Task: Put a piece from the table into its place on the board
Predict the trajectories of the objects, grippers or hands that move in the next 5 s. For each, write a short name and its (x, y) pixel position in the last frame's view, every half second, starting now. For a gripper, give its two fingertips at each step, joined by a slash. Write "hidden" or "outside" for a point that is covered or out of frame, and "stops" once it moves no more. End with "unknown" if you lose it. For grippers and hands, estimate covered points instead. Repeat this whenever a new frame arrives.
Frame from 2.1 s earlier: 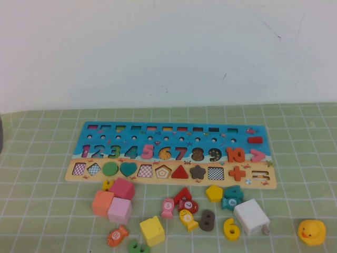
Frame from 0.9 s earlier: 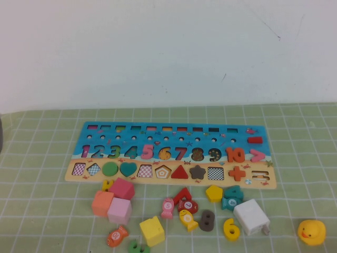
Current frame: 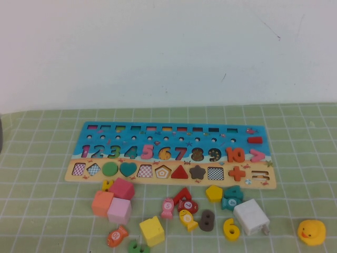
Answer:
yellow number 6: (231, 229) (231, 229) hidden hidden hidden (232, 229) (233, 229) hidden (176, 154) (162, 151) (163, 152)
white charger plug: (252, 217) (252, 217) (252, 217) (252, 217) (253, 216) (256, 215) (259, 213) stops
robot's right gripper: outside outside (269, 216)/(269, 216) (239, 240)/(241, 237) (235, 240)/(256, 231) (221, 235)/(242, 227) (225, 233)/(238, 228) (200, 183)/(212, 177) (167, 154)/(178, 148) (152, 153)/(163, 148) (159, 153)/(170, 151)

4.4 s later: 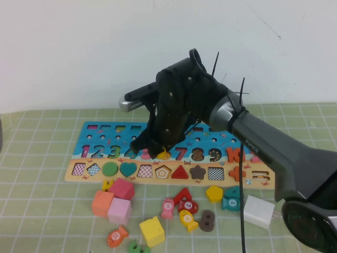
robot's right gripper: (153, 154)/(164, 149) (159, 151)/(171, 149) (156, 153)/(168, 151) (156, 154)/(169, 152) (158, 153)/(172, 151) (157, 152)/(170, 151) (152, 148)/(165, 148) (163, 111)/(167, 109) (155, 35)/(156, 35) (178, 8)/(178, 8) (299, 128)/(299, 128)

